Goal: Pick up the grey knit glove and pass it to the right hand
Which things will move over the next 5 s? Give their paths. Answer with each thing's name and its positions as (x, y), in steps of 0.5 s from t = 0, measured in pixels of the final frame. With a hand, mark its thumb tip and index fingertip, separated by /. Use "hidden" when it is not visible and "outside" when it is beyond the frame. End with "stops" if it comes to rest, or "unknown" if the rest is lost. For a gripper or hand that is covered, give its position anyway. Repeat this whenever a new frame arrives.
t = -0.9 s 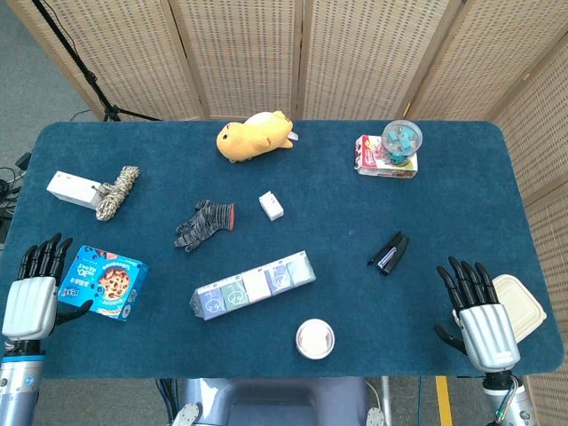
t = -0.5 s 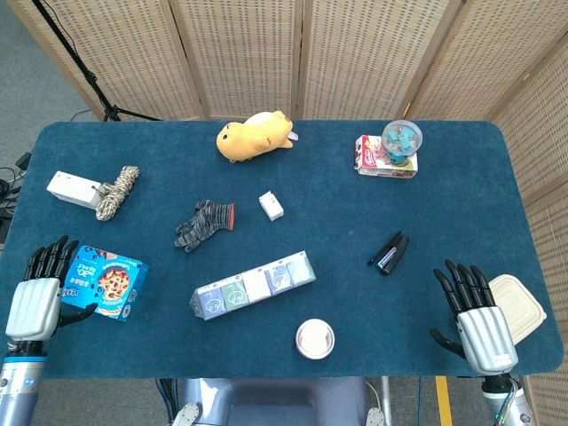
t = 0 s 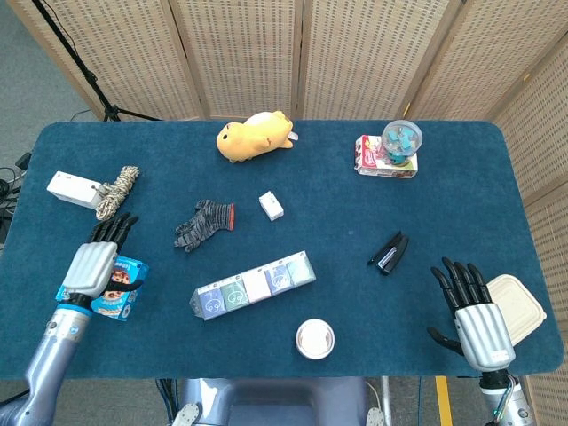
grey knit glove with red cuff: (205, 224) (205, 224) (205, 224) (206, 223) (206, 223) (217, 232) (237, 258) (272, 274) (289, 276) stops
left robot hand: (142, 282)/(138, 217) (186, 252)/(189, 191) (203, 247)/(205, 192) (206, 240)/(209, 204) (207, 235)/(211, 210) (215, 239)/(223, 217) (234, 259)/(247, 241) (271, 271)/(287, 256) (286, 272)/(303, 259) stops
right robot hand: (428, 328)/(432, 268) (435, 327)/(441, 264) (443, 320)/(453, 258) (444, 320)/(455, 258) (445, 319)/(456, 257) (444, 323)/(453, 260) (428, 331)/(425, 271) (399, 339)/(370, 294) (369, 336)/(331, 298) (357, 337)/(319, 300) (358, 338)/(326, 297)

